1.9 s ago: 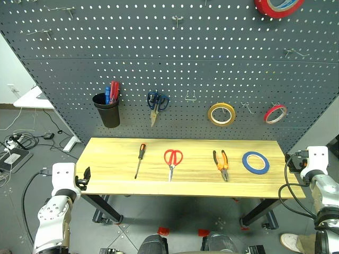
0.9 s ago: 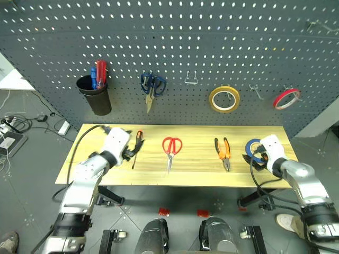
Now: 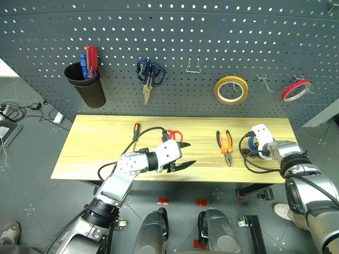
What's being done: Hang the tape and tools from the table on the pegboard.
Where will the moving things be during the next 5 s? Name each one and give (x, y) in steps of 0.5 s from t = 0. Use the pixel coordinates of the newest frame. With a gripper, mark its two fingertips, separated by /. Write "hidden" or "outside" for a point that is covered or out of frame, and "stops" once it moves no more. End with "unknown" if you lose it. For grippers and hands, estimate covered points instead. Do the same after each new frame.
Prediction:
blue tape roll: (262, 143) (261, 143) (261, 121) (262, 93) (258, 83) (252, 85) (256, 84) (259, 83) (258, 82) (256, 84) (256, 85)
orange-handled pliers: (225, 147) (228, 148) (225, 146) (223, 146) (222, 145) (221, 145) (221, 143) (222, 141) (221, 131) (191, 58) (183, 20)
red-handled scissors: (171, 146) (173, 146) (171, 145) (170, 145) (168, 145) (167, 145) (167, 143) stops
orange and black screwdriver: (135, 141) (138, 141) (135, 141) (133, 142) (131, 142) (130, 142) (129, 140) stops
left gripper: (191, 144)/(197, 161) (195, 145)/(201, 162) (198, 126)/(206, 142) (201, 113)/(210, 129) (189, 122)/(197, 138) (170, 144)/(176, 160) (172, 150)/(177, 166) (175, 156)/(178, 173) (156, 135)/(165, 148) (137, 114)/(151, 124) (134, 98)/(150, 107)
right gripper: (243, 152)/(257, 147) (251, 151)/(257, 148) (243, 135)/(250, 131) (243, 110)/(251, 105) (235, 111)/(249, 108) (217, 130)/(237, 129) (216, 137)/(234, 136) (215, 143)/(231, 143) (216, 135)/(225, 134) (186, 72)/(195, 69) (178, 35)/(187, 33)

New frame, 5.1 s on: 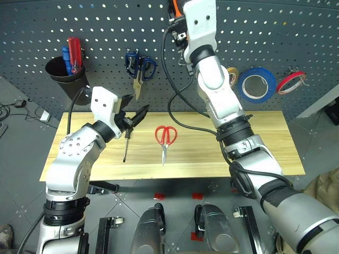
blue tape roll: (256, 85) (259, 85) (262, 85) (264, 86) (265, 86) (263, 86) (262, 87) (260, 86) (260, 87) (258, 86) (257, 86)
orange-handled pliers: (183, 15) (187, 31) (192, 41) (197, 50) (197, 51) (195, 52) (194, 53) (193, 53) (193, 53) (191, 53) (189, 53)
red-handled scissors: (165, 142) (167, 141) (168, 140) (169, 140) (170, 140) (169, 141) (169, 144) (161, 131) (145, 95) (140, 87) (137, 79)
left gripper: (134, 95)/(150, 104) (140, 94)/(156, 103) (142, 95)/(158, 103) (143, 111)/(161, 117) (149, 141)/(170, 142) (159, 153)/(176, 154) (162, 155)/(169, 155) (153, 139)/(157, 140) (136, 104)/(141, 106) (133, 99)/(141, 102) (125, 104)/(143, 109)
right gripper: (178, 30)/(187, 28) (181, 48)/(191, 46) (183, 60)/(197, 58) (181, 96)/(201, 90) (181, 139)/(198, 125) (186, 150)/(201, 136) (187, 145)/(202, 130) (183, 141)/(199, 121) (174, 137)/(192, 111) (170, 125)/(189, 99) (166, 120)/(187, 96)

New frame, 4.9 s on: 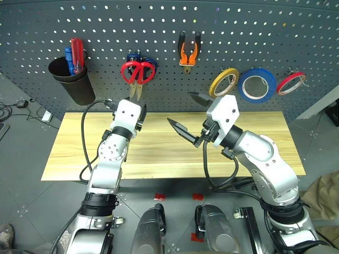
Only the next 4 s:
blue tape roll: (256, 86) (257, 86) (262, 79) (262, 77) (252, 82) (242, 88) (240, 89) (238, 88) (234, 91)
orange-handled pliers: (189, 53) (190, 53) (190, 43) (189, 41) (181, 49) (177, 58) (176, 60) (172, 60) (169, 65)
red-handled scissors: (137, 79) (140, 79) (136, 73) (131, 72) (127, 78) (129, 85) (129, 87) (126, 87) (123, 91)
orange and black screwdriver: (128, 139) (129, 139) (126, 134) (124, 133) (99, 128) (39, 43) (47, 24) (46, 47) (46, 79)
left gripper: (129, 97)/(146, 103) (108, 131)/(131, 130) (112, 133)/(133, 132) (119, 136)/(126, 136) (95, 126)/(102, 127) (34, 38)/(43, 39) (43, 18)/(51, 19) (41, 43)/(51, 44) (69, 78)/(96, 78)
right gripper: (167, 118)/(188, 93) (163, 127)/(183, 110) (157, 133)/(176, 116) (161, 134)/(179, 117) (156, 129)/(175, 106) (154, 118)/(174, 95) (145, 110)/(167, 87) (144, 110)/(166, 87) (158, 117)/(180, 99)

